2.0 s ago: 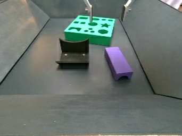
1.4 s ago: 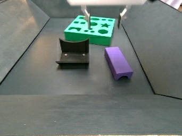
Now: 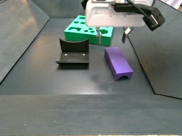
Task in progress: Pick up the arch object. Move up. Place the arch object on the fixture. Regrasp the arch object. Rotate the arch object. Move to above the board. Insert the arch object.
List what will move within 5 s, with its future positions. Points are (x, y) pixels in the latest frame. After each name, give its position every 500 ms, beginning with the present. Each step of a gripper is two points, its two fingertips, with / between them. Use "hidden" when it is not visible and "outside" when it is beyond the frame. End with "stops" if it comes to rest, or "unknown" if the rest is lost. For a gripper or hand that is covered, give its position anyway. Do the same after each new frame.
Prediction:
purple arch block: (118, 63) (118, 63) (118, 63) (118, 63) (119, 63) (120, 63) (120, 63) (120, 63) (119, 63) (120, 62) (121, 60)
gripper: (101, 43)/(121, 42) (102, 46)/(121, 45) (99, 46)/(118, 45) (99, 50)/(118, 48) (103, 52)/(121, 50) (107, 55)/(125, 53) (105, 57)/(123, 57) (109, 57)/(120, 57) (110, 56)/(118, 56) (110, 55)/(119, 54) (111, 53)/(120, 53)

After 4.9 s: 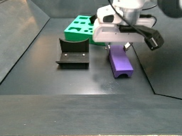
purple arch block: (120, 61) (122, 54) (124, 47) (126, 38) (130, 27) (127, 16) (113, 10) (105, 8) (97, 10) (84, 15) (76, 19)
gripper: (111, 55)/(119, 54) (112, 48)/(121, 48) (113, 42)/(122, 42) (114, 34)/(124, 34) (116, 24)/(126, 24) (112, 13)/(123, 14) (102, 8)/(113, 9) (95, 5)/(106, 7) (89, 8)/(100, 9) (78, 10)/(88, 11) (69, 9)/(79, 9)

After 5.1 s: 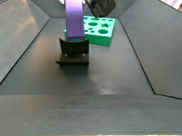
purple arch block: (75, 19) (75, 19) (76, 36) (75, 41) stops
gripper: (69, 9)/(79, 8) (70, 8)/(80, 8) (71, 24)/(80, 24) (71, 32)/(80, 32) (64, 28)/(85, 28) (62, 10)/(84, 10) outside outside outside outside outside

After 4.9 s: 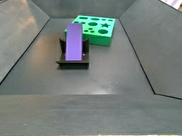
gripper: outside outside outside outside outside outside outside outside outside (63, 15)/(86, 13) (64, 29)/(85, 28)

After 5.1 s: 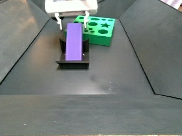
purple arch block: (74, 43) (76, 40) (84, 30) (92, 17) (106, 9) (119, 8) (121, 10) (114, 13) (113, 16) (116, 16) (117, 16)
gripper: (64, 31)/(84, 30) (72, 32)/(81, 31) (78, 21)/(88, 20) (85, 5)/(97, 5) outside outside outside outside outside/(121, 1) outside outside/(121, 0)

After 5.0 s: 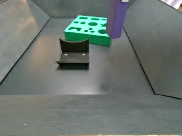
purple arch block: (117, 16) (117, 16) (116, 16) (116, 16) (117, 16) (117, 16) (119, 17) (115, 31) (114, 37) stops
gripper: outside/(121, 0) outside/(119, 0) outside/(117, 0) outside outside outside (124, 3)/(113, 3) (120, 23)/(110, 23) (118, 31)/(109, 31) (118, 31)/(109, 31) (124, 31)/(102, 31)

